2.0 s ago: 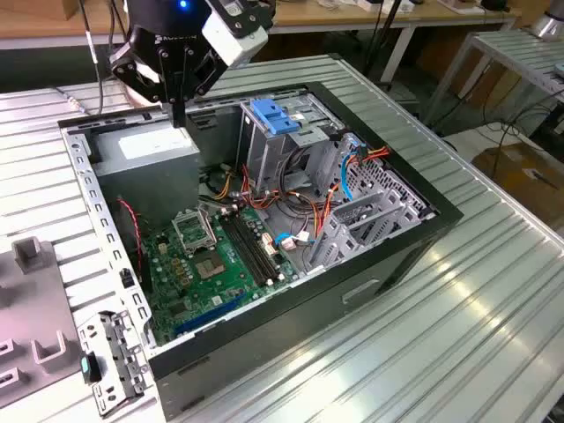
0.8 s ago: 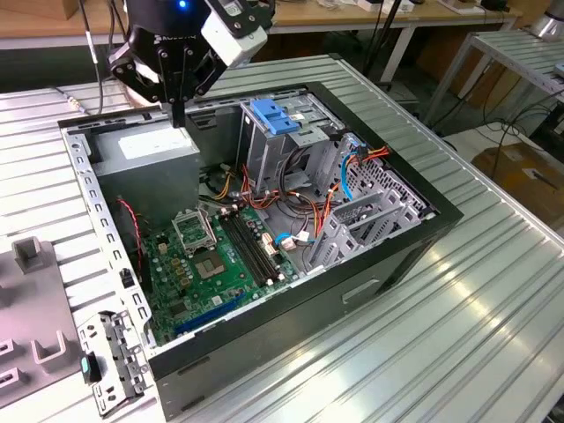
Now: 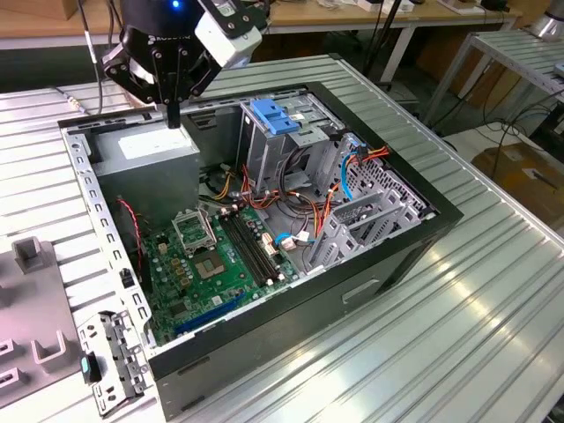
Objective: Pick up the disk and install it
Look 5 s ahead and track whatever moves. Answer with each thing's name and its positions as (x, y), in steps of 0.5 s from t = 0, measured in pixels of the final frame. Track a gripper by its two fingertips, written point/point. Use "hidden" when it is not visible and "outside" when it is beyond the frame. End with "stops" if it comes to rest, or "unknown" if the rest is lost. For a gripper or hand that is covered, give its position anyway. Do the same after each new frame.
gripper: (172, 126)/(172, 126) (170, 126)/(169, 126) (166, 127)/(166, 127) (163, 128)/(163, 128) (160, 128)/(160, 128) (157, 129)/(156, 129) (153, 130)/(152, 130) (150, 130)/(149, 130) (146, 131)/(146, 131) (142, 132)/(142, 132) (138, 133)/(138, 133)

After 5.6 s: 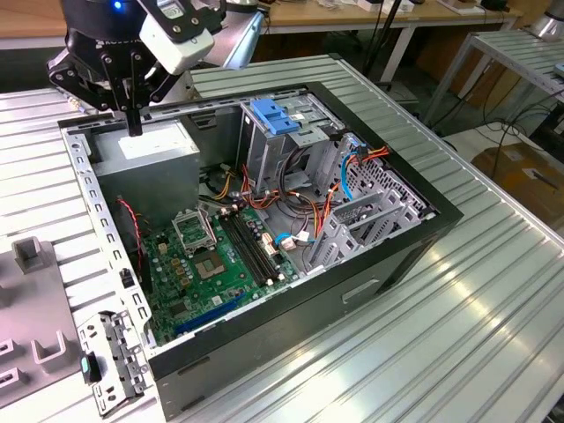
gripper: (134, 133)/(133, 133) (130, 134)/(130, 134) (126, 135)/(126, 135) (121, 136)/(120, 136) (118, 137)/(117, 137) (114, 137)/(113, 137) (111, 138)/(111, 138) (108, 138)/(108, 139) (105, 139)/(104, 139) (101, 140)/(100, 140) (98, 140)/(98, 141)

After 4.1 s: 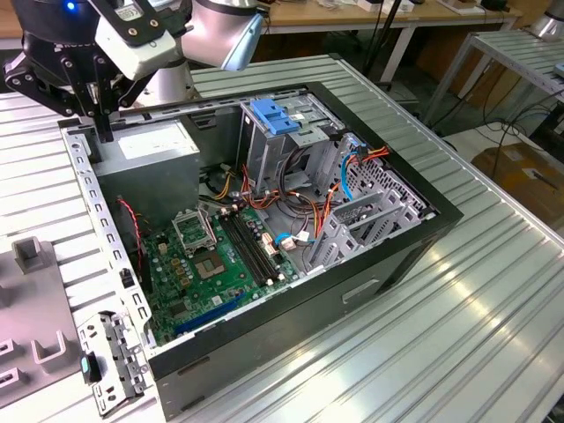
gripper: (104, 139)/(104, 139) (100, 140)/(100, 140) (98, 141)/(97, 141) (95, 141)/(94, 141) (91, 142)/(91, 142) (88, 142)/(88, 142) (83, 143)/(83, 143) (79, 144)/(79, 144) (75, 145)/(75, 145) (72, 146)/(71, 146) (68, 146)/(68, 146)

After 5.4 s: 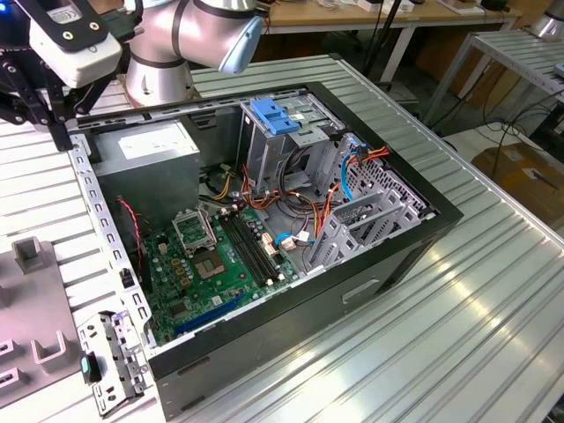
gripper: (64, 147)/(63, 147) (57, 148)/(57, 149) (50, 150)/(50, 150) (45, 151)/(45, 151) (41, 152)/(41, 152) (38, 152)/(37, 152) (33, 153)/(33, 153) (28, 154)/(27, 155) (19, 156)/(18, 156) (13, 157)/(13, 157) (8, 158)/(7, 159)

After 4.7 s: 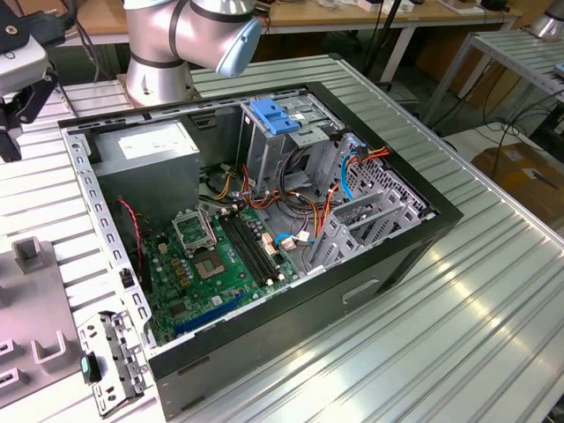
gripper: (11, 158)/(11, 158) (5, 159)/(4, 159) (0, 160)/outside outside outside outside outside outside outside outside outside

